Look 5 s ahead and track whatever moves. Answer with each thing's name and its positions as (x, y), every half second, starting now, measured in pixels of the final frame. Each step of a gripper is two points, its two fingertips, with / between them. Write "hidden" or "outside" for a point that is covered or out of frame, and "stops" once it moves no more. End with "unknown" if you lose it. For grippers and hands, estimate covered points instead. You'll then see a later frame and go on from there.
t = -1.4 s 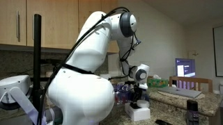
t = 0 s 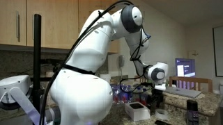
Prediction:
white tape roll: (162, 114) (162, 114) (163, 116) (167, 118) (170, 118) (172, 119) stops
gripper: (150, 109)/(157, 108) (150, 113)/(158, 112) (155, 116)/(163, 114) (160, 120)/(165, 119) (168, 122)/(170, 122) (167, 121)/(173, 121) (158, 111)/(167, 109) (152, 114)/(163, 113) (146, 116)/(160, 116) (145, 114)/(160, 114) (145, 116)/(160, 116)

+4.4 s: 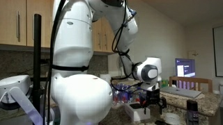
gripper: (146, 114)/(160, 114) (145, 115)/(160, 115) (145, 119)/(159, 121) (144, 122)/(157, 124) (143, 122)/(156, 124) (144, 122)/(156, 124) (145, 121)/(157, 124) (144, 120)/(156, 123) (144, 120)/(156, 123) (145, 120)/(157, 123) (145, 117)/(156, 119)

